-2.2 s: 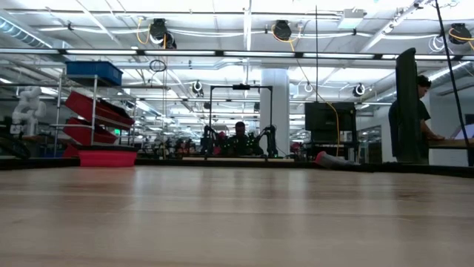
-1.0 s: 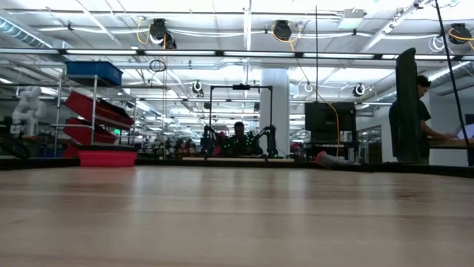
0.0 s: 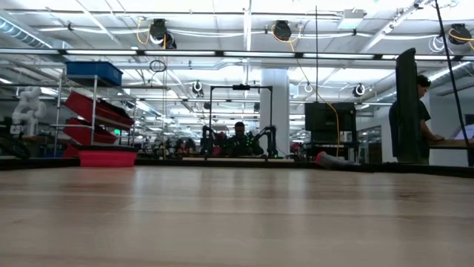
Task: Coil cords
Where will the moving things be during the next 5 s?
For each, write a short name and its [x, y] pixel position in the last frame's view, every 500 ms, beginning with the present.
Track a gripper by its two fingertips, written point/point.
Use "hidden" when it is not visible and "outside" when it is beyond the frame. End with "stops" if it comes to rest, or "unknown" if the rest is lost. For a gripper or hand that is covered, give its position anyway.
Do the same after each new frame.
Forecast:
black spool with red cord: hidden hidden hidden hidden [236, 4] [241, 2] [236, 1] [226, 12] [225, 39] [234, 77] [241, 113]
robot's left gripper: outside outside outside outside outside outside outside outside [192, 16]/[192, 16] [200, 75]/[200, 75] [203, 124]/[203, 124]
robot's right gripper: outside outside outside outside outside outside outside outside [242, 13]/[242, 13] [253, 56]/[253, 56] [259, 107]/[259, 107]

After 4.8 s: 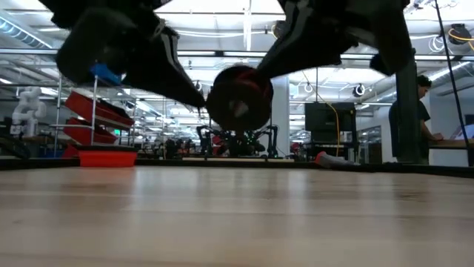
black spool with red cord: [240, 99] [244, 135] [247, 171] [252, 171] stops
robot's left gripper: [203, 101]/[203, 101] [202, 154]/[202, 154] [207, 157]/[207, 158] [212, 156]/[212, 157] [207, 155]/[200, 171] [188, 77]/[186, 89] outside outside outside [123, 34]/[123, 34] [122, 63]/[122, 63]
robot's right gripper: [259, 73]/[259, 73] [260, 143]/[260, 143] [257, 141]/[257, 141] [249, 140]/[249, 140] [259, 114]/[257, 111] [284, 35]/[282, 35] outside outside outside [395, 18]/[395, 18] [406, 27]/[406, 27]

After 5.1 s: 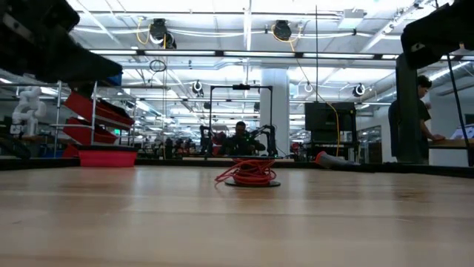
robot's left gripper: [121, 65]/[121, 65] [114, 65]/[114, 65] [109, 52]/[109, 52] [110, 42]/[110, 42] [102, 47]/[102, 46] [108, 53]/[108, 52] [111, 53]/[111, 53] [113, 52]/[113, 52] [121, 57]/[121, 57] [126, 68]/[126, 68] [125, 69]/[125, 69]
robot's right gripper: [408, 29]/[408, 29] [415, 42]/[415, 42] [425, 47]/[425, 47] [424, 33]/[424, 33] [424, 30]/[424, 30] [419, 39]/[419, 39] [405, 41]/[405, 41] [386, 52]/[386, 52] [380, 59]/[380, 59] [378, 64]/[378, 64] [373, 72]/[373, 72]

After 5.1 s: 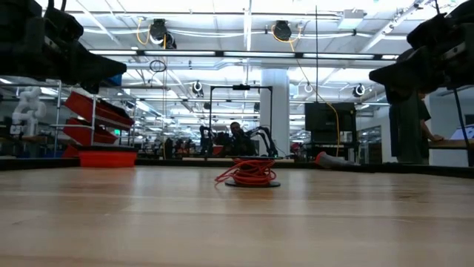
robot's left gripper: [125, 69]/[125, 69] [125, 69]/[125, 69] [125, 70]/[125, 69] [125, 70]/[125, 69] [125, 70]/[125, 69] [125, 70]/[125, 70] [125, 70]/[125, 69] [125, 69]/[125, 69] [124, 68]/[124, 68] [112, 61]/[112, 61] [112, 61]/[112, 60]
robot's right gripper: [369, 76]/[369, 76] [366, 77]/[366, 77] [368, 74]/[368, 74] [369, 70]/[369, 70] [370, 71]/[370, 71] [374, 69]/[374, 69] [375, 63]/[375, 63] stops

